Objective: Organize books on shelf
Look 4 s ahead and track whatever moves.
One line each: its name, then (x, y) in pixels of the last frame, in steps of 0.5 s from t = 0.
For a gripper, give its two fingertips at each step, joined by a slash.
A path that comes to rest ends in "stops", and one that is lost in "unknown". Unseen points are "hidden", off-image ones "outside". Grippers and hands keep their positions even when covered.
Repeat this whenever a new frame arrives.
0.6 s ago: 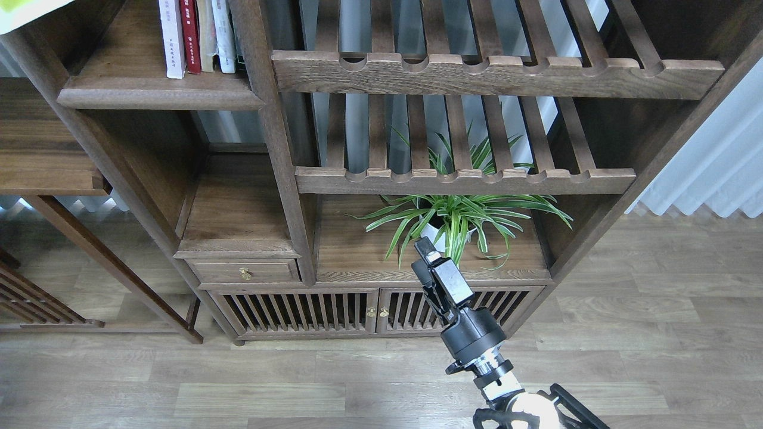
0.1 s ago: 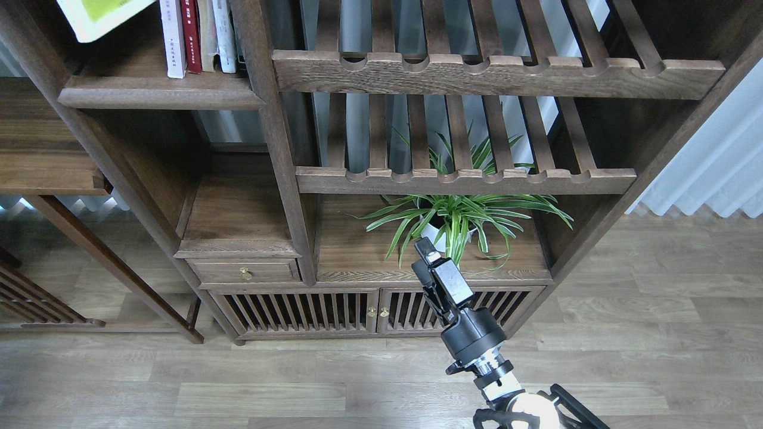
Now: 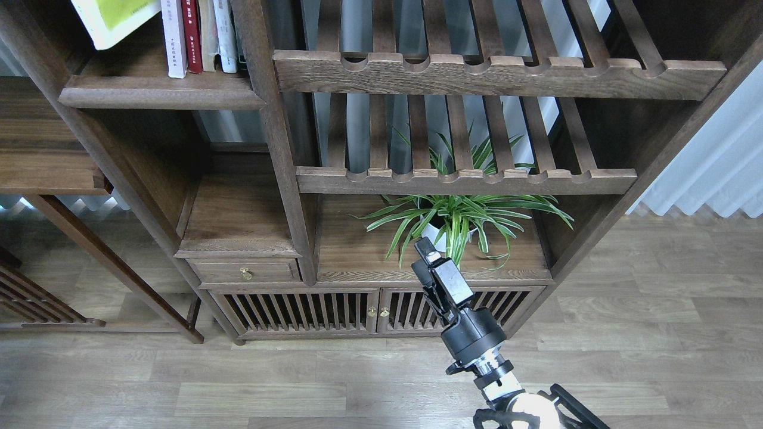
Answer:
green and white book: (117, 18) (136, 18) (155, 18) (157, 23) (153, 30) (150, 37) stops
robot's left gripper: outside outside outside outside outside outside outside outside/(149, 2) (129, 65)/(164, 103)

